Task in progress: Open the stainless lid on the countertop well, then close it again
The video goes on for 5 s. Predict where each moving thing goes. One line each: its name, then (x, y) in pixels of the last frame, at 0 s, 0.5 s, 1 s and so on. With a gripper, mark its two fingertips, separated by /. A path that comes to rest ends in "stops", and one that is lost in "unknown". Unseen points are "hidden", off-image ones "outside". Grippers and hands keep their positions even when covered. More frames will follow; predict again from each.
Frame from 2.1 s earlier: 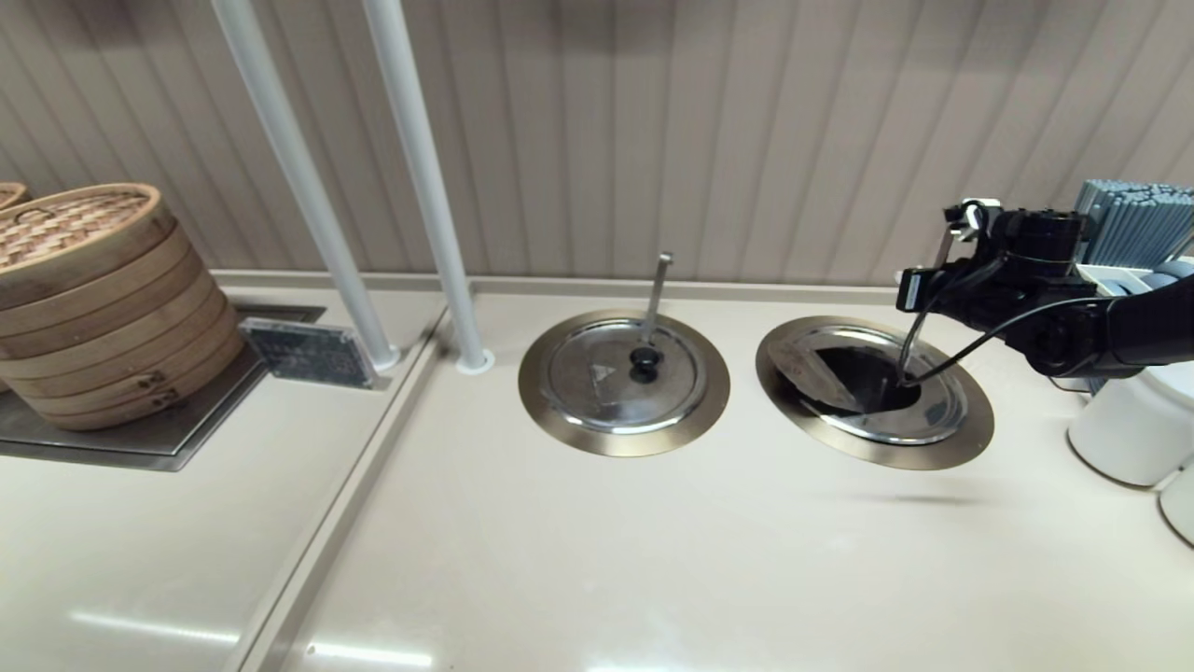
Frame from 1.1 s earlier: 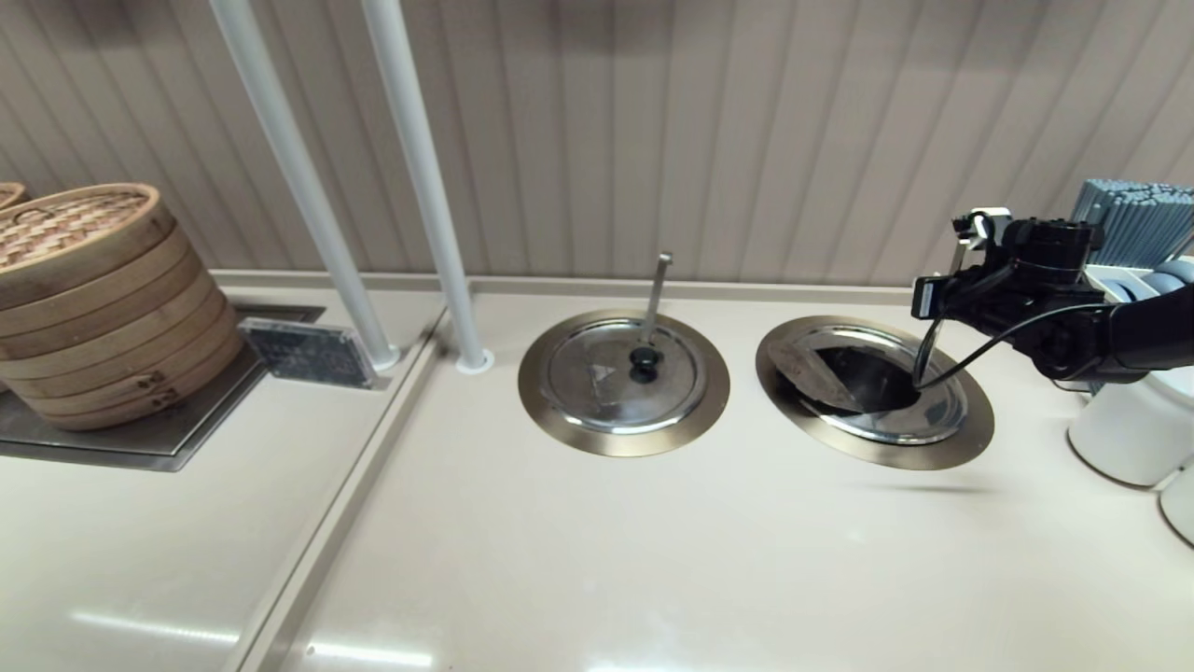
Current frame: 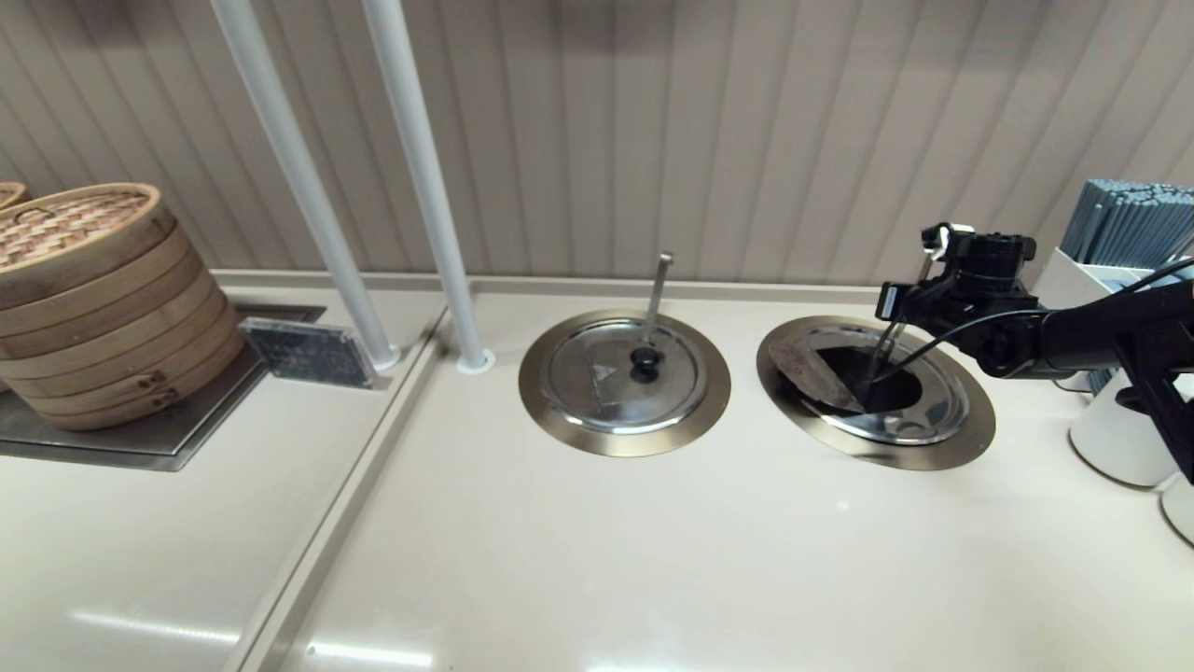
robot's right gripper: (906, 296)/(909, 297) (910, 290)/(912, 290) (898, 292)/(928, 295) (884, 292)/(939, 299) (888, 318)/(962, 318) (854, 379)/(933, 341) (819, 423)/(893, 366) (792, 436)/(860, 385) (787, 403)/(858, 364) (805, 375)/(881, 340) (830, 351)/(910, 319)

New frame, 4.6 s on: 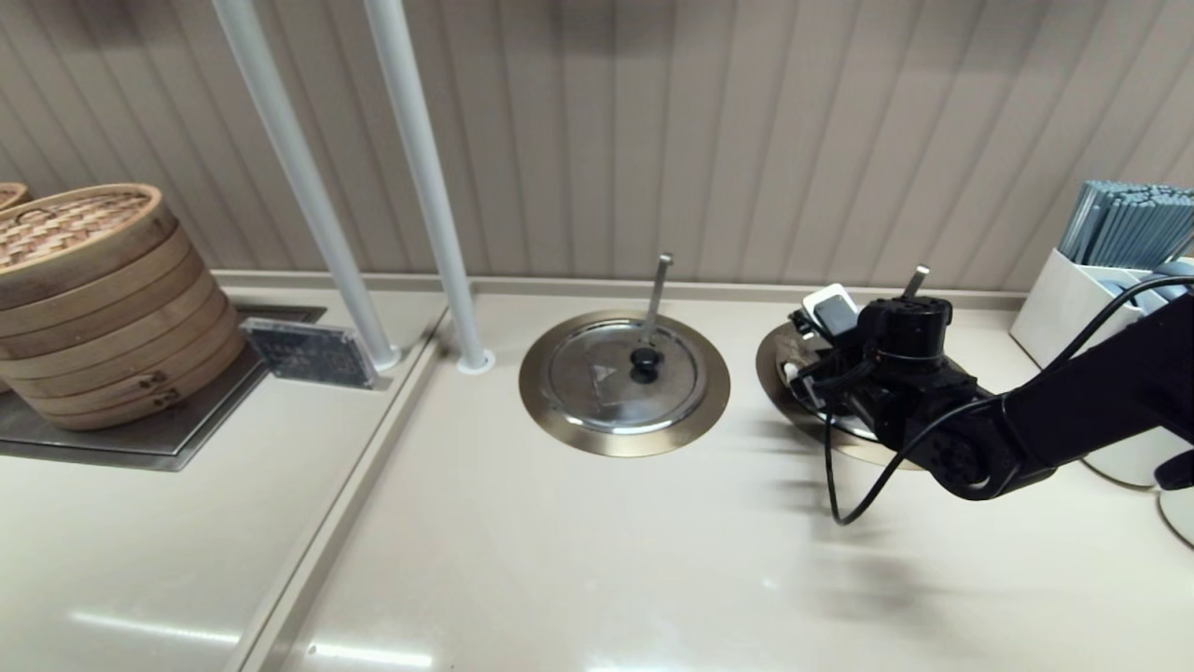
stainless hinged lid with black knob: (823, 370) (838, 363) (871, 373) (881, 383) stops
robot's right gripper: (809, 370)/(886, 336) (845, 340)/(928, 309) (917, 289)/(1012, 263) (891, 287)/(988, 272) (864, 301)/(954, 292) (878, 309)/(949, 304) (925, 301)/(927, 301) (1055, 341)/(1057, 341) outside outside outside

